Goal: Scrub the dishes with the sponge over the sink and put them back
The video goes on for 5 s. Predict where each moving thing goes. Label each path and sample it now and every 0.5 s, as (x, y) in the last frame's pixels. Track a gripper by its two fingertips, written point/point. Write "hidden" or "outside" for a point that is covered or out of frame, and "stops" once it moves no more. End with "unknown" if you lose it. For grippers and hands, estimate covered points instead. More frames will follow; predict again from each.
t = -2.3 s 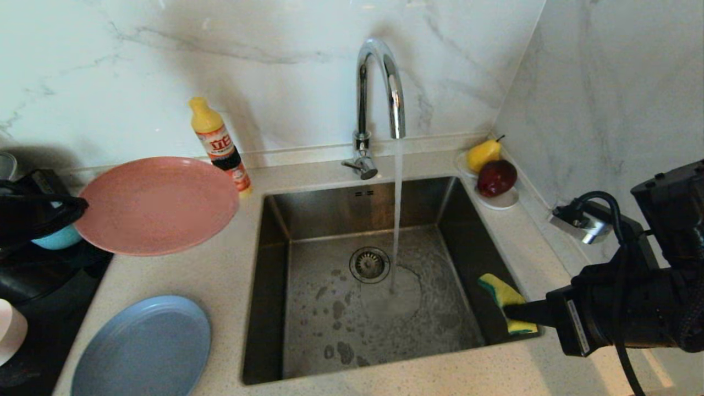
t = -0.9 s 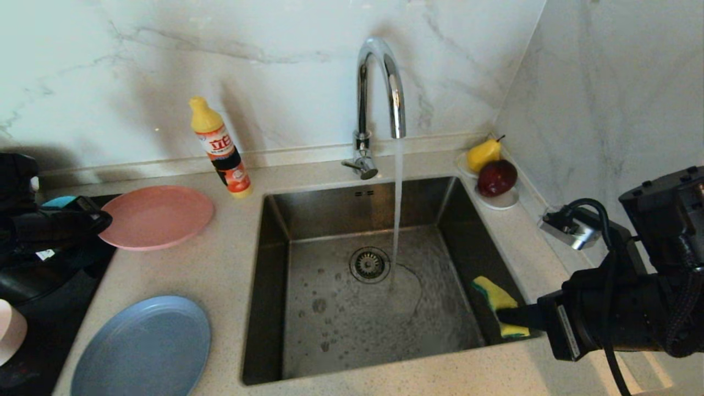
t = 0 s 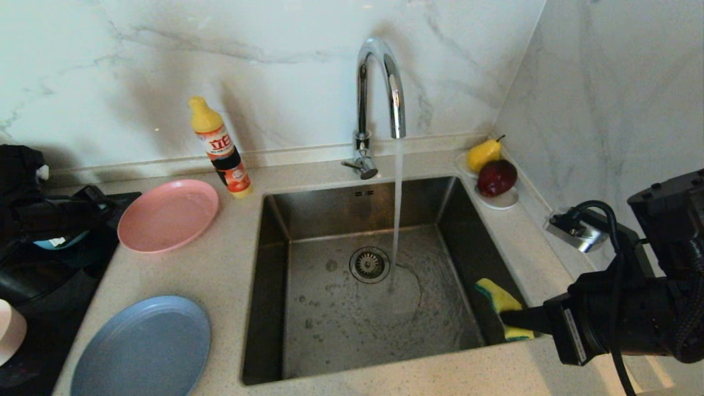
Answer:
blue plate: (141, 356) (141, 356) (141, 356) (141, 356) (141, 356) (141, 356) (146, 350) (163, 327) (172, 316) (197, 304) (243, 285)
yellow and green sponge: (506, 310) (514, 314) (517, 321) (518, 327) (519, 332) (516, 335) (514, 334) (513, 330) (516, 307) (522, 282) (525, 266)
robot's left gripper: (93, 221)/(115, 206) (67, 237)/(92, 221) (66, 295)/(67, 295) (64, 336)/(105, 317) (67, 353)/(125, 324) (73, 365)/(136, 332) (80, 367)/(139, 335) (104, 356)/(118, 348) (108, 353)/(112, 351) (116, 332)/(117, 331) (175, 299)/(176, 298)
robot's right gripper: (509, 316)/(510, 316) (517, 320)/(518, 320) (521, 329)/(522, 329) (523, 337)/(524, 337) (522, 340)/(523, 339) (517, 339)/(518, 338) (517, 342)/(518, 342) (516, 338)/(517, 338) (516, 324)/(517, 324) (528, 281)/(529, 281) (529, 274)/(530, 274)

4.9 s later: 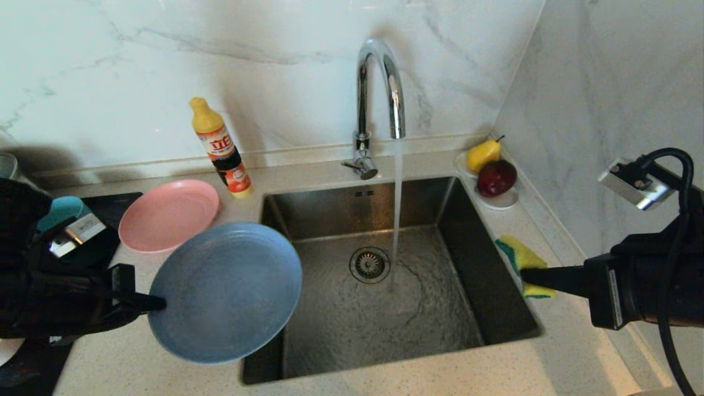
blue plate: (224, 293) (296, 264) (354, 249) (388, 249) (397, 265) (356, 252) (331, 218) (319, 201) (333, 255) (353, 315) (361, 311)
yellow and green sponge: (526, 267) (521, 263) (528, 264) (534, 264) (538, 263) (537, 271) (539, 277) (534, 285) (525, 307) (491, 338) (426, 350)
robot's left gripper: (159, 308)/(159, 307) (232, 275)/(232, 274) (302, 250)/(303, 250) (341, 253)/(342, 253) (350, 267)/(350, 267) (302, 250)/(302, 250) (273, 211)/(273, 211) (264, 189)/(265, 189) (268, 231)/(268, 231) (286, 282)/(287, 283) (292, 281)/(293, 281)
robot's right gripper: (530, 274)/(531, 273) (523, 264)/(524, 264) (532, 271)/(533, 271) (538, 268)/(538, 268) (541, 268)/(542, 268) (540, 278)/(542, 278) (542, 287)/(543, 286) (539, 290)/(540, 290) (534, 313)/(535, 313) (494, 347)/(495, 346) (426, 359)/(427, 358)

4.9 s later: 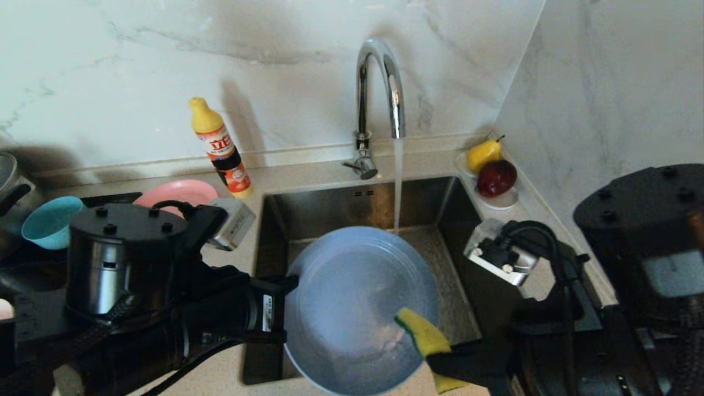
blue plate: (361, 311) (364, 306) (362, 313) (361, 319) (360, 323) (359, 325) (359, 322) (359, 319) (360, 322) (362, 320) (371, 302)
yellow and green sponge: (433, 350) (381, 351) (358, 352) (356, 332) (359, 303) (359, 280) (340, 316) (374, 316) (386, 305) (386, 280) (417, 259)
robot's left gripper: (292, 280)/(293, 280) (297, 274)/(298, 274) (295, 287)/(295, 287) (295, 291)/(296, 292) (293, 296)/(293, 296) (291, 297)/(292, 297) (291, 293)/(292, 293) (291, 289)/(292, 290) (291, 293)/(291, 293) (291, 300)/(292, 300) (307, 281)/(308, 281)
robot's right gripper: (434, 357)/(435, 356) (378, 360)/(379, 359) (352, 359)/(353, 358) (353, 333)/(354, 332) (370, 295)/(371, 294) (362, 274)/(363, 274) (338, 319)/(340, 318) (374, 339)/(375, 339) (398, 292)/(399, 292) (370, 290)/(371, 289) (434, 238)/(435, 237)

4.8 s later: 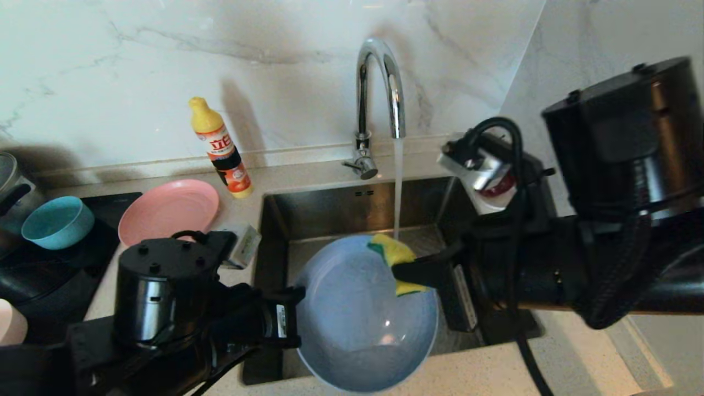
blue plate: (365, 312) (379, 286) (393, 259) (397, 255) (363, 260) (296, 243) (280, 234) (265, 225) (229, 241) (175, 278) (144, 311)
yellow and green sponge: (399, 265) (444, 250) (489, 234) (497, 240) (497, 254) (491, 276) (490, 287) (489, 297) (489, 305) (489, 311) (488, 313)
robot's left gripper: (299, 291)/(300, 291) (322, 269)/(323, 269) (343, 247)/(344, 247) (355, 245)/(355, 245) (319, 252)/(320, 252) (244, 228)/(245, 228) (216, 209)/(217, 209) (203, 199)/(204, 199) (185, 213)/(186, 213) (103, 273)/(105, 273) (51, 357)/(52, 357)
robot's right gripper: (400, 267)/(401, 266) (472, 220)/(473, 220) (499, 236)/(499, 235) (503, 242)/(503, 242) (501, 259)/(502, 259) (494, 284)/(495, 284) (492, 301)/(493, 301) (493, 307)/(494, 306) (494, 316)/(495, 315) stops

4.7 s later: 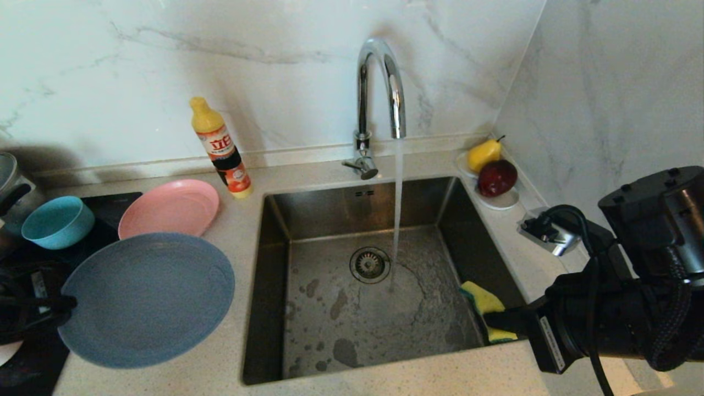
blue plate: (146, 300) (143, 321) (138, 329) stops
robot's left gripper: (64, 307)/(65, 306) (56, 373)/(57, 372) (59, 351)/(60, 350) (54, 361)/(62, 355) (34, 353)/(79, 321) (42, 237)/(43, 237) (123, 152)/(125, 152) (1, 183)/(2, 183) outside outside outside

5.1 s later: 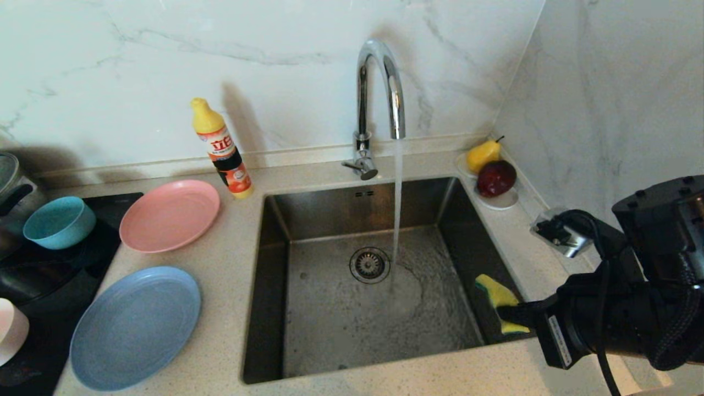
yellow and green sponge: (503, 305) (557, 305) (592, 338) (590, 358) (582, 359) (576, 350) (571, 335) (566, 319) (564, 315) stops
robot's right gripper: (506, 310)/(507, 310) (563, 311)/(564, 311) (602, 346)/(604, 345) (602, 371)/(603, 371) (595, 374)/(596, 373) (582, 366)/(583, 365) (573, 338)/(574, 337) (569, 334)/(570, 334) (562, 341)/(583, 331) (552, 344)/(593, 325) (551, 322)/(589, 306)

